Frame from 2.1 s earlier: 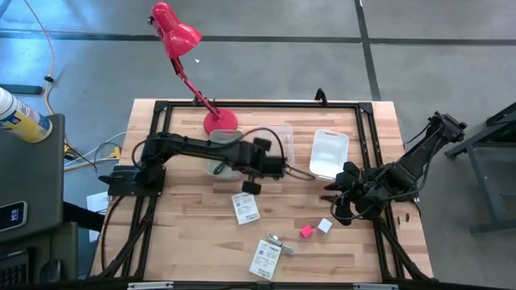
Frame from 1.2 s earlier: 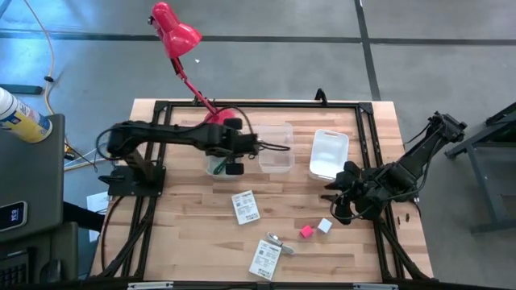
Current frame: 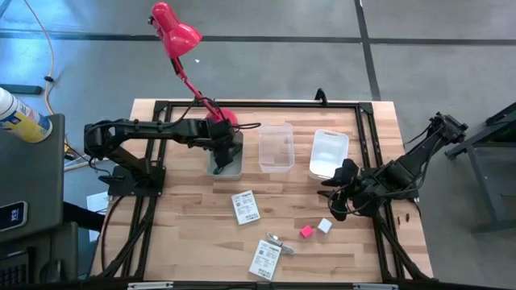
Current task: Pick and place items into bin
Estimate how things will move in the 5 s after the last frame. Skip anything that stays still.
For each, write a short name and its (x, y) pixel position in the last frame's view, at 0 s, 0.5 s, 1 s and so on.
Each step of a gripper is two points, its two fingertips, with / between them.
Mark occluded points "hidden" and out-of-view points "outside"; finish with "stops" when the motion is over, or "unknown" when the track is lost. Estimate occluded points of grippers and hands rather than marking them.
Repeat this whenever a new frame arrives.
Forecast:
robot's left gripper: (223, 141)/(225, 147) (235, 157)/(235, 165) (258, 194)/(254, 200) (265, 196)/(262, 202) (272, 222)/(269, 226) (281, 237)/(277, 241) (280, 234)/(273, 242) (276, 234)/(270, 241) (276, 233)/(271, 240) stops
robot's right gripper: (318, 191)/(320, 184) (318, 190)/(320, 183) (317, 189)/(320, 181) (319, 190)/(321, 182) (320, 192)/(323, 184) (323, 196)/(325, 189) (327, 201)/(328, 193) stops

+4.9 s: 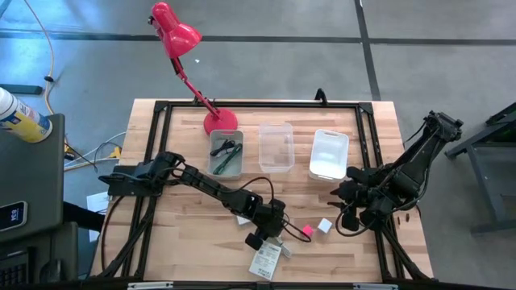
white coiled cable: (280, 245) (283, 243) (287, 242) (288, 240) (295, 234) (296, 223) (284, 209) hidden hidden hidden hidden
robot's left gripper: (278, 229)/(273, 236) (276, 232)/(273, 237) (276, 234)/(275, 236) (276, 235)/(276, 235) (282, 231)/(282, 231) (283, 217)/(283, 218) (269, 197)/(269, 198) (263, 177)/(263, 178) (247, 150)/(247, 151) (236, 138)/(236, 139) (219, 140)/(219, 141)

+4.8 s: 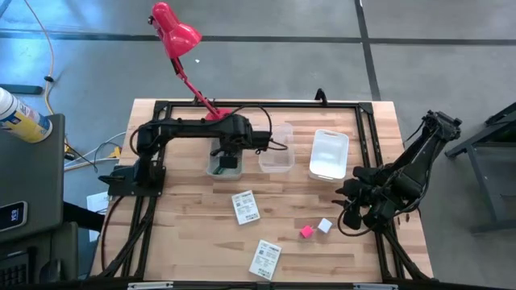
robot's left gripper: (226, 140)/(226, 141) (214, 140)/(214, 140) (213, 151)/(213, 152) (216, 151)/(217, 161) (208, 158)/(207, 169) (206, 147)/(205, 160) (213, 143)/(211, 155) (215, 143)/(213, 156) (221, 143)/(220, 156) stops
robot's right gripper: (333, 199)/(334, 192) (331, 195)/(333, 187) (331, 197)/(333, 189) (330, 195)/(333, 187) (333, 208)/(334, 200) (326, 231)/(327, 223) (322, 230)/(325, 224) (327, 226)/(331, 220) (326, 225)/(330, 220) (324, 229)/(331, 216) (322, 233)/(327, 219)

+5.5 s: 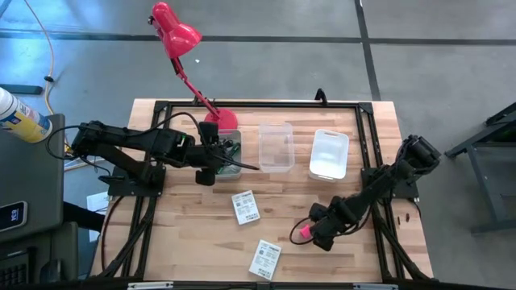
robot's right gripper: (322, 233)/(328, 220) (320, 234)/(327, 222) (321, 236)/(328, 224) (322, 237)/(328, 224) (323, 237)/(329, 226) (323, 237)/(329, 226) (325, 239)/(330, 227) (326, 231)/(333, 220) (330, 209)/(338, 199) (329, 185)/(337, 176) (329, 161)/(337, 152)

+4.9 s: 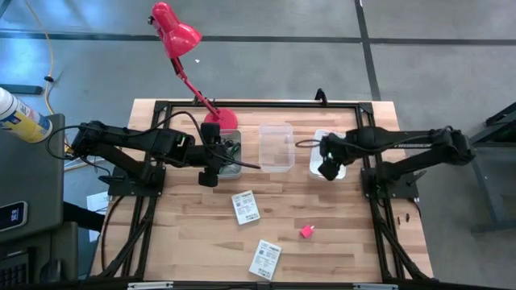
robot's right gripper: (328, 165)/(336, 156) (327, 147)/(336, 138) (325, 147)/(333, 138) (325, 149)/(335, 139) (324, 153)/(333, 143) (316, 178)/(320, 165) (312, 214)/(312, 198) (308, 236)/(306, 219) stops

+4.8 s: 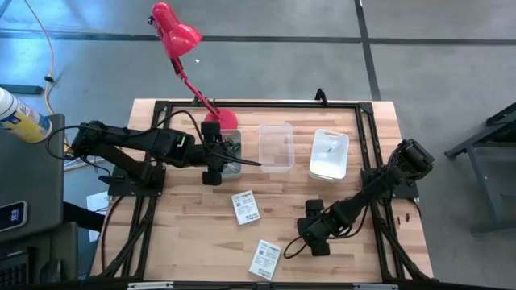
pink cube charger: hidden hidden hidden hidden hidden hidden hidden (318, 206) (331, 179) (338, 152) (341, 138)
robot's right gripper: (308, 240)/(306, 224) (307, 237)/(305, 224) (307, 236)/(306, 226) (308, 236)/(307, 227) (308, 236)/(308, 226) (308, 236)/(308, 226) (311, 236)/(311, 226) (317, 218)/(318, 210) (331, 183)/(335, 176) (337, 156)/(343, 150) (340, 140)/(347, 134)

